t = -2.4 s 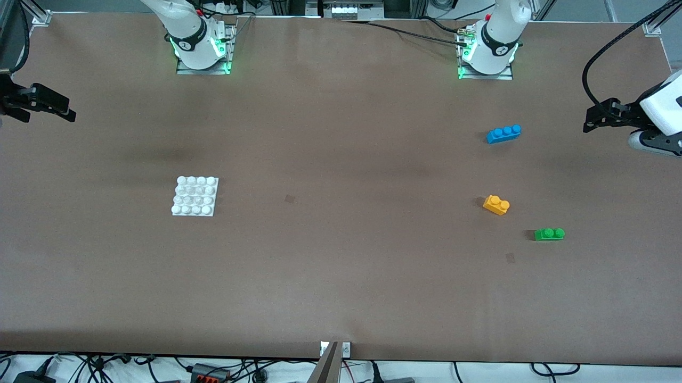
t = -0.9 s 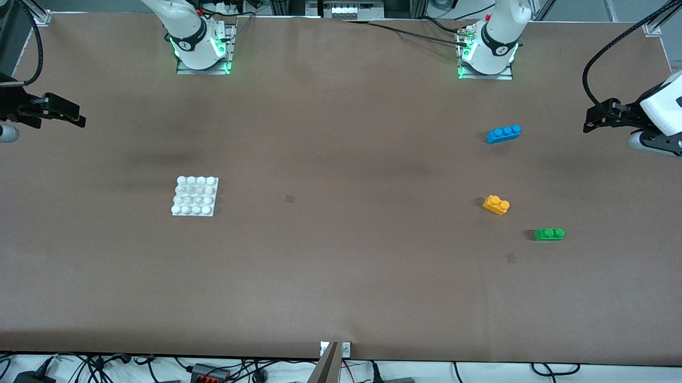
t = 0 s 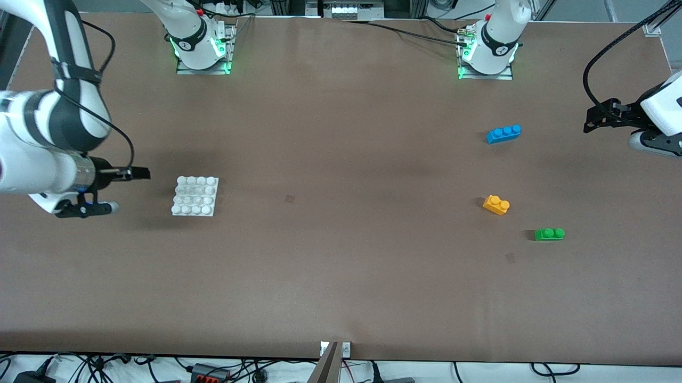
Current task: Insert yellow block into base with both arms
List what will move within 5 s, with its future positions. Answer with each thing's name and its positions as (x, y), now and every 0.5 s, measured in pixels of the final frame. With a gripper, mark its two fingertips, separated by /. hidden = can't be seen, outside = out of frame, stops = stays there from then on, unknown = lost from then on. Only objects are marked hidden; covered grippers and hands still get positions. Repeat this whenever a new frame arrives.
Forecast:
white studded base: (195, 196) (195, 196) (195, 196) (195, 196) (196, 196) (209, 195) (231, 193) (287, 191) (325, 189) (344, 185) (353, 182)
robot's right gripper: (114, 177)/(146, 174) (144, 197)/(172, 197) (163, 197)/(190, 196) (169, 197)/(196, 195) (175, 197)/(195, 195) (177, 197)/(194, 195) (206, 195)/(223, 192) (270, 192)/(287, 190) (306, 191)/(323, 188) (329, 183)/(346, 180) (334, 184)/(353, 182)

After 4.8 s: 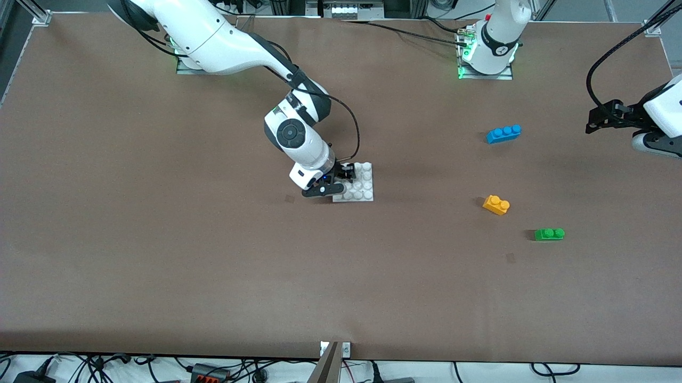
robot's left gripper: (588, 130)/(631, 138) (578, 135)/(619, 144) (527, 187)/(558, 201) (506, 196)/(532, 214) (508, 206)/(534, 223) (502, 199)/(528, 215) (501, 196)/(528, 211) (505, 195)/(532, 210) (503, 196)/(530, 211) (490, 198)/(516, 212) (490, 198)/(515, 212)
robot's right gripper: (333, 183)/(350, 181) (333, 187)/(353, 184) (298, 190)/(324, 190) (212, 183)/(244, 186) (110, 170)/(148, 167) (42, 127)/(87, 124) (38, 110)/(80, 108) (32, 114)/(73, 113) (36, 108)/(77, 107) (41, 101)/(81, 100) (46, 98)/(85, 96)

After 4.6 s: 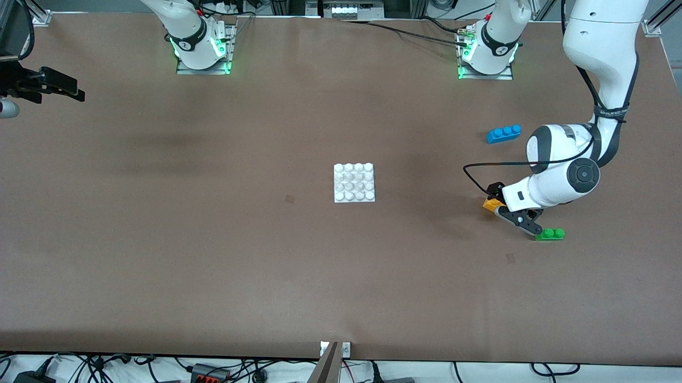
yellow block: (496, 204) (496, 204) (496, 204) (496, 204) (495, 204) (494, 204) (471, 192) (424, 177) hidden hidden hidden
robot's left gripper: (490, 198)/(515, 212) (489, 198)/(514, 212) (487, 199)/(512, 212) (485, 199)/(510, 212) (486, 201)/(506, 211) (487, 201)/(505, 211) (463, 187)/(482, 195) (411, 173)/(430, 178) (362, 175)/(382, 178) (347, 174)/(366, 176) (347, 175)/(367, 177)
robot's right gripper: (42, 100)/(82, 98) (46, 98)/(85, 96) (46, 98)/(85, 96) (46, 98)/(86, 96) (47, 97)/(87, 95) (48, 97)/(87, 95) (50, 99)/(89, 96) (50, 99)/(89, 96) (50, 99)/(89, 97) (49, 100)/(88, 97) (30, 115)/(72, 114)

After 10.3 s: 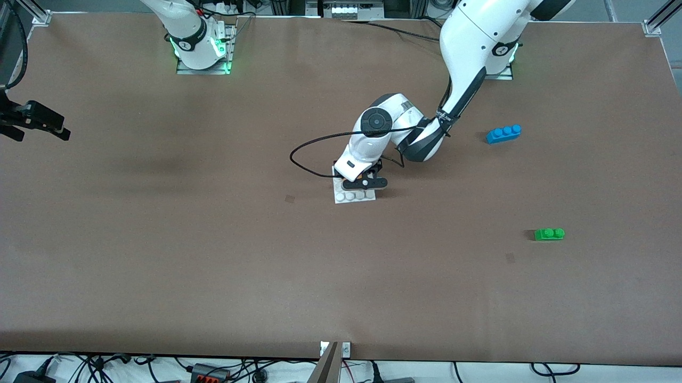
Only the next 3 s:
robot's left gripper: (343, 176)/(363, 175) (344, 178)/(372, 175) (384, 184)/(415, 180) (435, 177)/(469, 178) (510, 158)/(548, 163) (524, 138)/(564, 143) (540, 138)/(581, 141)

